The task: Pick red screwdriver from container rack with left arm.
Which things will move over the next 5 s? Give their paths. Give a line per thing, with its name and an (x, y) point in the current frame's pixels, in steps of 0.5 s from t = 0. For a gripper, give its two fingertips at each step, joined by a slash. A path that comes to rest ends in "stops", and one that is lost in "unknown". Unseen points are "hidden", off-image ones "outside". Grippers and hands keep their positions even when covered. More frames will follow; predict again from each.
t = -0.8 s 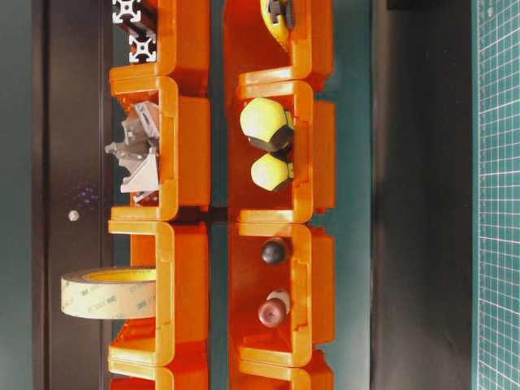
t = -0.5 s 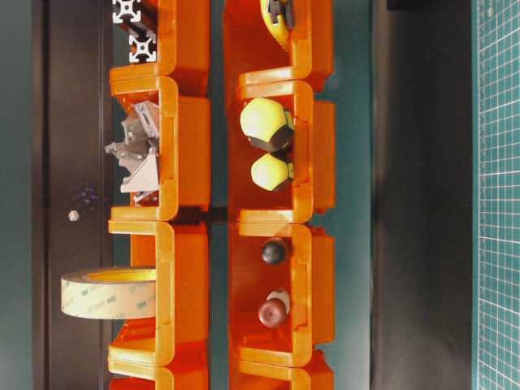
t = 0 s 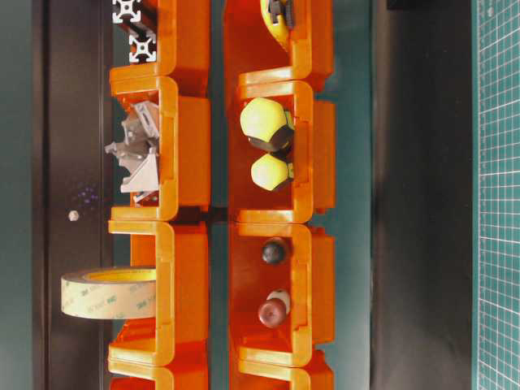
red and white screwdriver: (275, 307) (275, 307) (275, 307) (275, 307) (275, 307) (275, 307) (275, 307) (275, 307) (271, 305) (229, 301) (121, 324)
black gripper: outside (106, 306)/(113, 314) (190, 326)/(196, 332) (224, 323)/(229, 328) (240, 311)/(244, 315) (232, 290)/(278, 304) (232, 291)/(305, 310) (241, 294)/(310, 310) (257, 297)/(296, 307) (203, 294)/(228, 306) outside

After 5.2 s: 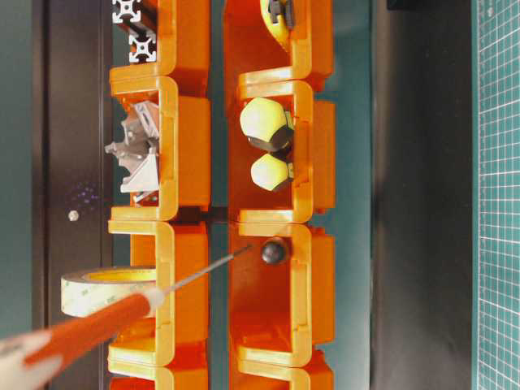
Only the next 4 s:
red and white screwdriver: (71, 338) (247, 261) (347, 193) (399, 176) hidden hidden hidden hidden hidden
black gripper: outside (197, 264)/(245, 307) (297, 191)/(346, 224) (357, 172)/(403, 201) (367, 182)/(487, 236) (242, 315)/(291, 366) outside outside outside

